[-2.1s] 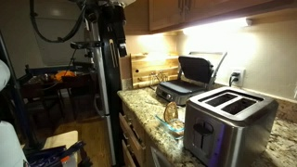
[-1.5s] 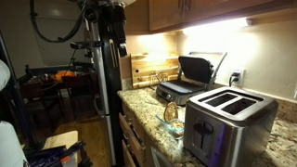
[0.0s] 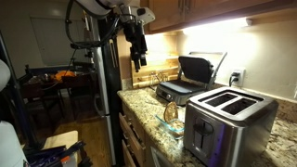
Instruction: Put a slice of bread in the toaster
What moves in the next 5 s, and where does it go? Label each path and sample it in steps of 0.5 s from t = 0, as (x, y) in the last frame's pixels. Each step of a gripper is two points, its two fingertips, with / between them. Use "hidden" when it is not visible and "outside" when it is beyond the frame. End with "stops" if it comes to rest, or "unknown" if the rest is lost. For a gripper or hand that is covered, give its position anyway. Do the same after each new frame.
gripper: (144, 65)/(138, 69) (151, 70)/(144, 73) (160, 75)/(152, 77) (168, 79)/(160, 80) (171, 84)/(163, 85) (171, 88)/(163, 88) (169, 91)/(160, 91) (169, 93)/(161, 94) (173, 97)/(164, 97) (176, 99)/(168, 99) (176, 102)/(168, 101)

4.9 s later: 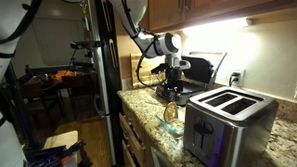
slice of bread: (171, 114) (171, 114) (171, 114) (171, 114) (171, 114) (172, 113) (172, 108) (172, 97) (172, 84) (178, 70) (191, 59)
gripper: (177, 101)/(168, 101) (176, 102)/(168, 101) (176, 102)/(168, 101) (176, 104)/(168, 103) (176, 107)/(169, 106) (175, 107)/(172, 107) (174, 105)/(172, 105) (172, 91)/(171, 91) (170, 79)/(169, 79) (176, 62)/(175, 62) (190, 50)/(189, 51)

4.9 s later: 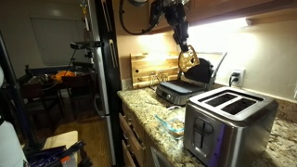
slice of bread: (188, 59) (199, 59) (204, 57) (203, 55) (200, 57) (199, 60) (201, 61) (204, 63) (207, 67) (209, 71) (211, 74)
gripper: (186, 51)/(185, 52) (197, 50)/(196, 51) (202, 50)/(201, 51) (202, 44)/(201, 45) (198, 49)/(196, 50) (201, 51)/(199, 51) (202, 51)/(199, 52) (206, 52)/(203, 53) (209, 58)/(206, 59) (211, 63)/(208, 64) (213, 66)/(210, 67)

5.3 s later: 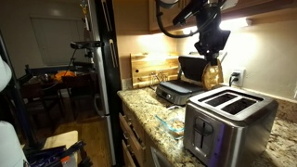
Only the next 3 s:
slice of bread: (213, 75) (216, 76) (217, 78) (219, 81) (220, 90) (221, 109) (221, 109)
gripper: (214, 66)/(211, 67) (217, 67)/(214, 68) (222, 70)/(218, 70) (222, 73)/(218, 73) (223, 73)/(217, 74) (230, 68)/(212, 71) (230, 59)/(208, 64)

